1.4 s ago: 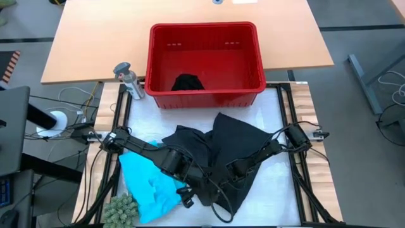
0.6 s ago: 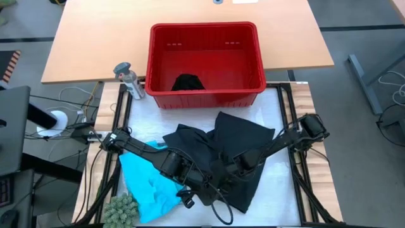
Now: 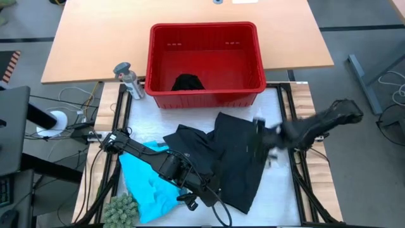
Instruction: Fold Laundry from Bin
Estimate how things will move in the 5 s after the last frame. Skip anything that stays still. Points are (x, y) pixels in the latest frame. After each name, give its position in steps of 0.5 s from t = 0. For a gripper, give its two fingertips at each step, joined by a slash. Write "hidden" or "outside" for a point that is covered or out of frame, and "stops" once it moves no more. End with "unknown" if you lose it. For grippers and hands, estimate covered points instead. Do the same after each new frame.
black shorts: (224, 158) (224, 159) (225, 159) (225, 159) (225, 159) (225, 159) (226, 159) (226, 159) (225, 155) (225, 150) (227, 151)
left gripper: (209, 194)/(211, 193) (208, 194)/(210, 192) (206, 194)/(209, 192) (205, 194)/(208, 192) (212, 190)/(214, 188) (214, 187)/(216, 185) (214, 185)/(217, 183) (215, 182)/(218, 181) (218, 182)/(221, 180) stops
right gripper: (249, 149)/(249, 139) (250, 147)/(248, 138) (250, 146)/(247, 137) (250, 144)/(246, 136) (247, 167)/(247, 158) (246, 177)/(248, 169) (246, 184)/(248, 177) (246, 192)/(248, 185) (237, 185)/(239, 180) (228, 178)/(230, 175) (247, 177)/(249, 174)

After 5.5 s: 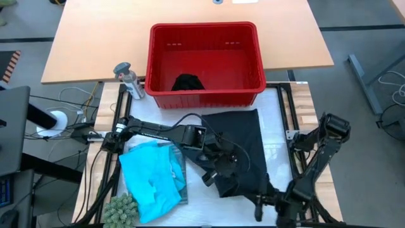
left gripper: (226, 176)/(228, 174) (226, 175)/(228, 174) (227, 175)/(230, 173) (227, 175)/(230, 173) (225, 176)/(228, 173) (222, 177)/(227, 173) (215, 177)/(221, 172) (201, 174)/(208, 170) (179, 148)/(184, 139) (173, 172)/(181, 166) (184, 169)/(193, 161)
right gripper: (247, 196)/(248, 193) (242, 200)/(242, 197) (238, 195)/(239, 190) (233, 191)/(235, 185) stops

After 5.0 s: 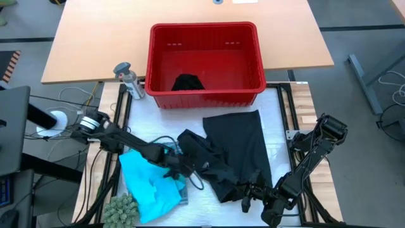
black shorts: (230, 156) (230, 156) (230, 156) (230, 156) (232, 155) (234, 155) (235, 155) (237, 156) (239, 156) stops
left gripper: (184, 169)/(193, 161) (185, 163)/(193, 155) (189, 158)/(192, 156) (194, 156)/(196, 154) (203, 143)/(205, 141) (209, 132)/(211, 130) (217, 129)/(219, 127) (228, 129)/(231, 127) (241, 128)/(244, 126) stops
right gripper: (234, 189)/(234, 186) (234, 189)/(234, 186) (234, 189)/(234, 186) (234, 189)/(234, 186) (235, 190)/(236, 188) (242, 195)/(242, 192) (244, 197)/(245, 194) (243, 196)/(244, 194) (243, 196)/(244, 193) (242, 195)/(243, 193) (240, 194)/(240, 191)

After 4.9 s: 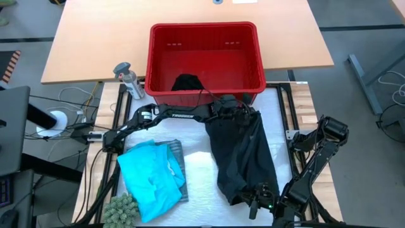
black shorts: (242, 156) (240, 157) (238, 157) (228, 161) (220, 159) (215, 156) (215, 153) (218, 149) stops
left gripper: (244, 125)/(246, 123) (237, 129)/(240, 128) (227, 134)/(230, 132) (218, 143)/(221, 142) (206, 141)/(208, 139) (193, 136)/(196, 135) (194, 127)/(197, 126) (200, 123)/(202, 122) stops
right gripper: (241, 194)/(242, 192) (235, 191)/(235, 188) (222, 186)/(223, 184) (218, 186)/(220, 184) (227, 189)/(228, 187) (234, 182)/(235, 180) (242, 174)/(243, 172) (247, 170)/(248, 167) (246, 170)/(248, 167) (246, 170)/(247, 167) (243, 172)/(247, 166)

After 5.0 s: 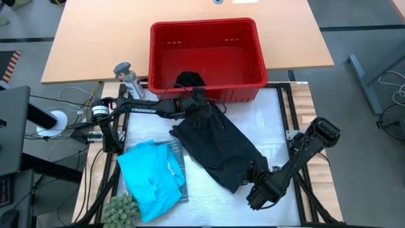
black shorts: (219, 148) (218, 147) (223, 150) (227, 152) (234, 156) (242, 167) stops
left gripper: (198, 125)/(205, 123) (195, 126)/(203, 124) (201, 137)/(207, 135) (206, 148)/(211, 146) (212, 160)/(216, 158) (213, 151)/(219, 148) (207, 156)/(214, 154) (205, 159)/(213, 156) (204, 156)/(211, 153) (212, 143)/(220, 138) (212, 141)/(220, 136)
right gripper: (243, 172)/(247, 166) (242, 182)/(247, 175) (243, 181)/(247, 176) (244, 180)/(246, 177) (249, 184)/(251, 181) (259, 193)/(261, 191) stops

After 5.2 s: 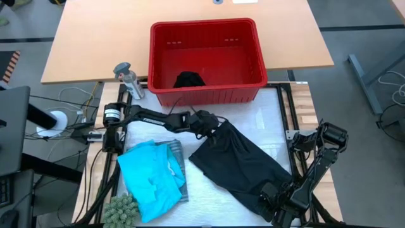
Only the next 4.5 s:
left gripper: (211, 142)/(219, 137) (217, 143)/(224, 138) (217, 139)/(224, 135) (209, 135)/(217, 131) (203, 138)/(211, 135) (202, 149)/(207, 146) (200, 160)/(203, 157) (199, 163)/(202, 160) stops
right gripper: (258, 195)/(260, 193) (258, 195)/(260, 193) (258, 195)/(260, 193) (258, 195)/(260, 192) (258, 194)/(260, 191) (257, 191)/(260, 187) (256, 189)/(261, 183) (237, 181)/(242, 173) (230, 165)/(234, 157) (231, 162)/(236, 154)

